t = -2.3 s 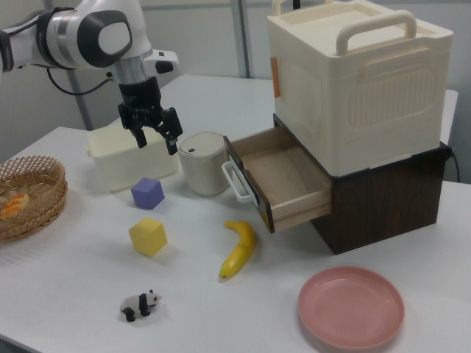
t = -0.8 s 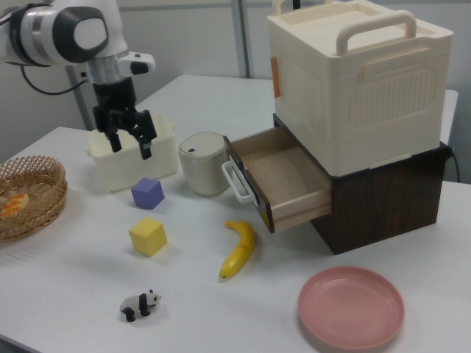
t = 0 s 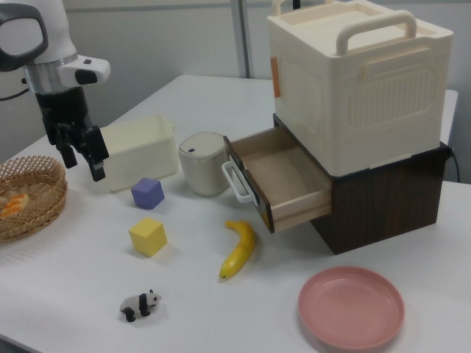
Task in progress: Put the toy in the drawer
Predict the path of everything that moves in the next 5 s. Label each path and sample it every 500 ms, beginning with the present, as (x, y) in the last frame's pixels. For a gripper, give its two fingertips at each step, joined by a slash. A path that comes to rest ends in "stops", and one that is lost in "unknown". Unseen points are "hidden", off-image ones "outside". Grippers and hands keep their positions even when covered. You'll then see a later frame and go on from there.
toy panda: (140, 305) (140, 305) (140, 305) (140, 305) (140, 305) (140, 305) (138, 305) (135, 304) (129, 277) (123, 251) (136, 224)
gripper: (100, 179)/(74, 167) (98, 185)/(89, 165) (111, 215)/(100, 195) (131, 252)/(117, 230) (138, 283)/(122, 260) (144, 300)/(128, 276) (144, 317)/(128, 292) (141, 318)/(132, 305) (141, 316)/(133, 306) (136, 281)/(127, 272) (124, 228)/(114, 222)

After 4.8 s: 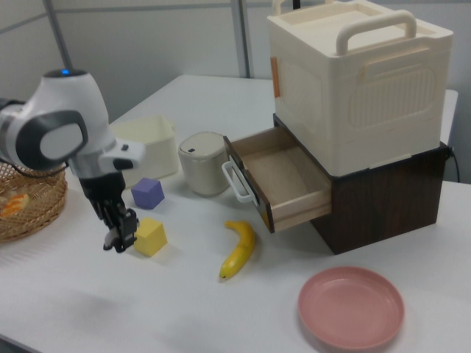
toy panda: (120, 235) (158, 210) (196, 185) (232, 163) (253, 164) (274, 165) (284, 175) (288, 185) stops
gripper: (129, 246)/(120, 239) (131, 206)/(121, 199) (193, 180)/(184, 174) (241, 175)/(233, 168) (271, 169)/(264, 162) (282, 172)/(275, 164) (293, 195)/(286, 186) (295, 196)/(282, 180) (291, 157)/(275, 139) (282, 140)/(266, 121) (245, 144)/(227, 128)

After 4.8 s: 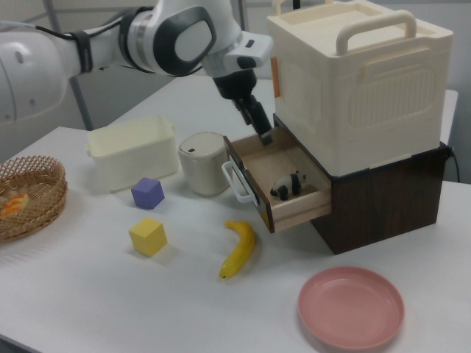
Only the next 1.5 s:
gripper: (266, 143)/(250, 124) (214, 149)/(193, 136) (175, 154)/(151, 145) (166, 150)/(140, 142)

